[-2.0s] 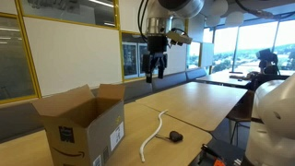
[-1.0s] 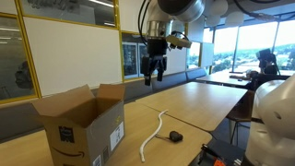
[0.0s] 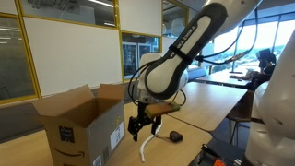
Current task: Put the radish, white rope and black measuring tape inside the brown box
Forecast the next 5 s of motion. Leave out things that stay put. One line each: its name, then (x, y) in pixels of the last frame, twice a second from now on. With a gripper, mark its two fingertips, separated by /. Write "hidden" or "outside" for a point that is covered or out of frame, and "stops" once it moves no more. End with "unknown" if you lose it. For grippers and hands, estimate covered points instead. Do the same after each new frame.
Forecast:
red radish with green leaves: hidden hidden hidden hidden hidden hidden (117, 162) (113, 150) (102, 127) (88, 101) (90, 86)
gripper: (153, 134)/(136, 140) (152, 157)/(132, 161) outside outside outside outside outside (122, 136)/(119, 136) (118, 114)/(115, 114) (102, 85)/(98, 84) (101, 70)/(98, 70)

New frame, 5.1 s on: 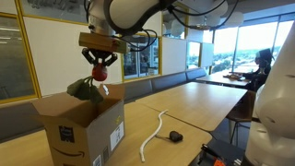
red radish with green leaves: (90, 84) (90, 100) hidden hidden hidden hidden hidden hidden hidden hidden hidden
gripper: (101, 72)/(98, 71) (100, 89)/(97, 89) (110, 99)/(101, 98) (117, 95)/(102, 93) (124, 74)/(109, 70) (143, 64)/(129, 60) (156, 78)/(144, 75) (161, 94)/(150, 92) (163, 105)/(152, 103) (163, 112)/(152, 110) (166, 121)/(155, 119)

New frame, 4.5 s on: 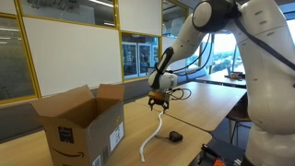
white rope: (153, 135) (153, 135) (153, 135) (153, 135) (153, 135) (154, 135) (154, 134) (151, 130) (144, 116) (135, 102) (126, 92)
gripper: (164, 113)/(152, 111) (166, 122)/(155, 119) (168, 127)/(157, 125) (168, 126)/(157, 125) (168, 126)/(159, 125) (164, 125)/(161, 124) (163, 125)/(162, 124) (158, 116)/(157, 116) (147, 98)/(146, 97) (133, 78)/(132, 78) (123, 57)/(121, 57)

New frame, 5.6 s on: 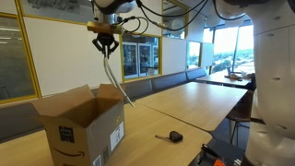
white rope: (114, 81) (107, 90) (102, 97) (109, 102) hidden hidden hidden hidden hidden hidden hidden
gripper: (108, 59)/(106, 58) (94, 74)/(92, 74) (95, 86)/(93, 86) (104, 100)/(101, 100) (111, 103)/(100, 103) (116, 91)/(100, 91) (129, 72)/(114, 72) (152, 73)/(138, 74) (169, 89)/(155, 91) (176, 101)/(163, 103) (181, 113)/(168, 115)

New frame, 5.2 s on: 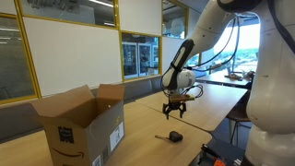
black measuring tape: (175, 136) (175, 136) (175, 136) (175, 136) (175, 136) (174, 136) (173, 134) (167, 125) (154, 107) (142, 89) (127, 81)
gripper: (181, 117)/(168, 119) (181, 125)/(169, 126) (185, 133)/(173, 135) (182, 135)/(170, 138) (181, 134)/(169, 137) (180, 136)/(170, 138) (180, 135)/(170, 138) (174, 127)/(164, 128) (160, 107)/(150, 109) (148, 88)/(137, 89) (134, 80)/(122, 82)

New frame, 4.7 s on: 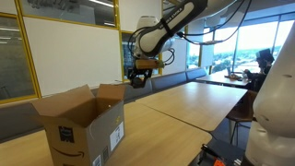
black measuring tape: (137, 83) (123, 84) (110, 93) (100, 102) hidden hidden hidden hidden hidden hidden hidden
gripper: (144, 83)/(132, 84) (130, 82)/(117, 83) (117, 93)/(104, 95) (106, 104)/(93, 106) (106, 107)/(90, 109) (113, 106)/(98, 109) (120, 90)/(106, 93) (137, 74)/(123, 76) (163, 73)/(150, 74) (181, 82)/(169, 83) (188, 85)/(178, 88)

